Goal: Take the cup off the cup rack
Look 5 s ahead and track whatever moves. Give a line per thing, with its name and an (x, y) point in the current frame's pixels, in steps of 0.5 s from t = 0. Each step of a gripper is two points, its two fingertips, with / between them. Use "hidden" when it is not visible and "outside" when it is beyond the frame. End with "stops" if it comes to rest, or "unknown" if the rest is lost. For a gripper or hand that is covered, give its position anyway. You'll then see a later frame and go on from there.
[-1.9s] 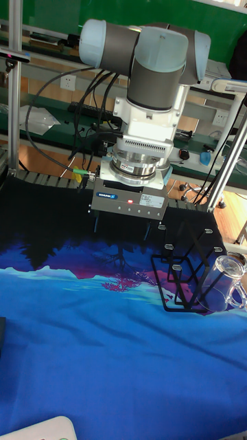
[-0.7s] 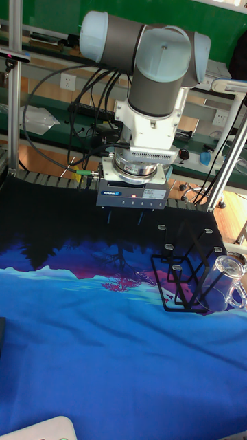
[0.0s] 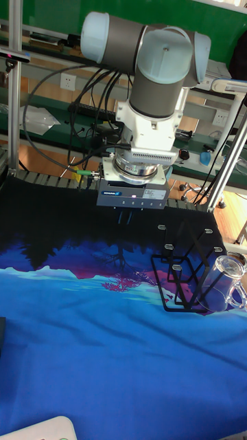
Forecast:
parallel two-finger gripper: (119, 223)/(128, 224) (123, 224)/(127, 224) (124, 225)/(128, 225) (125, 226)/(129, 226) (125, 228)/(129, 228) (124, 230)/(128, 230) (122, 235)/(126, 235) (121, 237)/(125, 238) (125, 239)/(129, 239) (125, 235)/(128, 235) (119, 233)/(123, 233)

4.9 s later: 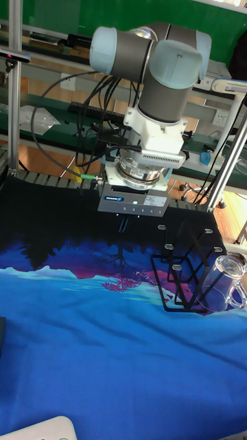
parallel two-finger gripper: (119, 232)/(123, 232) (120, 237)/(124, 237) (126, 240)/(130, 240) (130, 241)/(134, 242) (126, 237)/(130, 237) (125, 232)/(129, 232) (125, 227)/(129, 227) (124, 226)/(128, 226) (125, 226)/(129, 226) stops

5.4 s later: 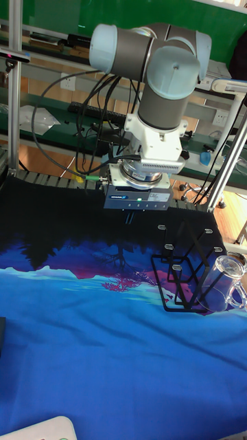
parallel two-finger gripper: (125, 223)/(129, 224) (125, 224)/(129, 225) (128, 230)/(131, 230) (136, 241)/(140, 241) (144, 247)/(148, 248) (152, 252)/(156, 253) (160, 257)/(164, 257) (166, 263)/(170, 263) (172, 268)/(176, 268) (195, 273)/(199, 273) (212, 275)/(217, 276)

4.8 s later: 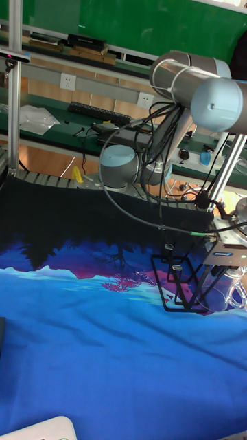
parallel two-finger gripper: (212, 275)/(217, 276) (213, 275)/(218, 275) (213, 275)/(220, 275) (213, 275)/(222, 275) (220, 274)/(227, 275) (227, 274)/(231, 274) (227, 276)/(230, 276) (227, 276)/(230, 276) (227, 276)/(230, 276) (227, 277)/(231, 276) (230, 279)/(233, 278)

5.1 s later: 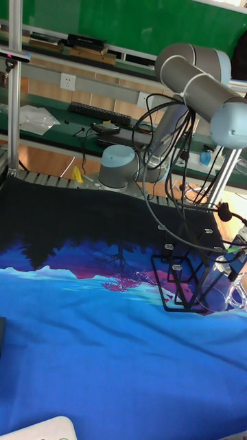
parallel two-finger gripper: (230, 280)/(234, 279) (225, 279)/(230, 279) (220, 278)/(227, 278) (218, 276)/(230, 279) (215, 275)/(233, 280) (216, 275)/(234, 281) (216, 276)/(235, 281) (215, 276)/(236, 282) (214, 276)/(236, 283) (215, 275)/(234, 282) (216, 274)/(233, 281)

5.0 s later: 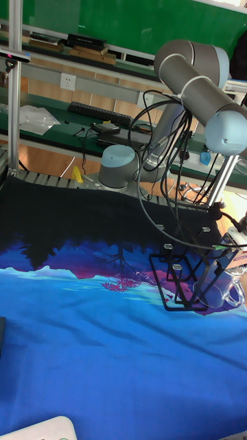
clear glass mug: (219, 282) (220, 280) (221, 278) (222, 276) (223, 275) (226, 271) (229, 266) (234, 259) (238, 253) (238, 248) (237, 245)
parallel two-finger gripper: (216, 274)/(233, 281) (218, 272)/(235, 279) (220, 269)/(237, 278) (222, 268)/(238, 277) (223, 266)/(240, 275) (226, 262)/(242, 272) (230, 257)/(246, 267) (236, 249)/(246, 260) (241, 243)/(246, 254) (241, 237)/(246, 248) (239, 234)/(246, 245)

